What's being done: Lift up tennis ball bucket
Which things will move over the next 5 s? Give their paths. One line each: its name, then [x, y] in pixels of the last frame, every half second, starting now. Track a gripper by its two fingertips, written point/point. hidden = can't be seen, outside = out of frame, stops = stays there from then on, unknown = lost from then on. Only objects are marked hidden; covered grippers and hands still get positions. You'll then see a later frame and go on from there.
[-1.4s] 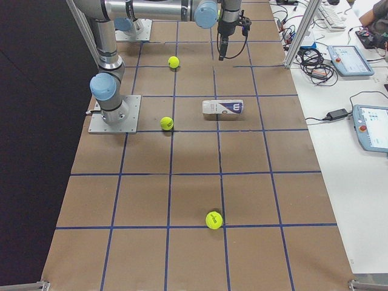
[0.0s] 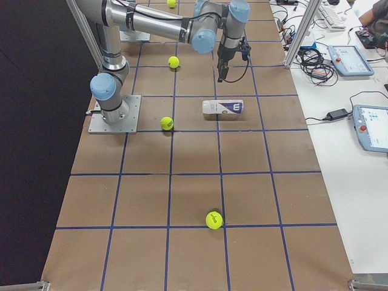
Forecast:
white and blue tennis ball can: [222, 107] [222, 107] [222, 107] [222, 107] [223, 107] [224, 97] [225, 87] [228, 78] [232, 69] [236, 61] [235, 60]
left gripper: [220, 82]/[219, 73] [223, 93]/[222, 84] [225, 104]/[225, 95] [228, 112]/[227, 102] [230, 114]/[229, 104] [232, 103]/[231, 93] [233, 93]/[232, 83] [234, 81]/[234, 73] [235, 68]/[238, 62] [236, 56]/[241, 52] [239, 49]/[246, 48]

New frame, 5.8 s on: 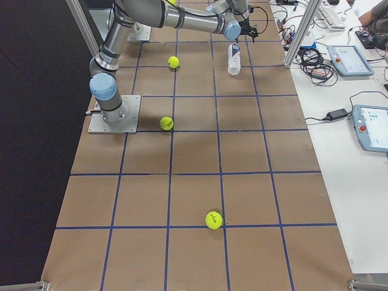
white and blue tennis ball can: [234, 59] [232, 59] [229, 59] [229, 59] [230, 59] [231, 59] [231, 53] [230, 41] [230, 34] [232, 32] [234, 34]
left gripper: [244, 38]/[253, 41] [240, 44]/[241, 41] [236, 49]/[229, 40] [226, 55]/[222, 46] [218, 58]/[218, 50] [219, 55]/[219, 47] [219, 53]/[220, 45] stops
right gripper: [234, 45]/[234, 47] [232, 45]/[232, 46] [229, 44]/[229, 46] [230, 44]/[230, 46] [230, 44]/[230, 46] [230, 44]/[230, 46] [230, 37]/[230, 37] [230, 26]/[230, 25] [231, 19]/[231, 17] [233, 18]/[233, 16] [235, 20]/[235, 18]

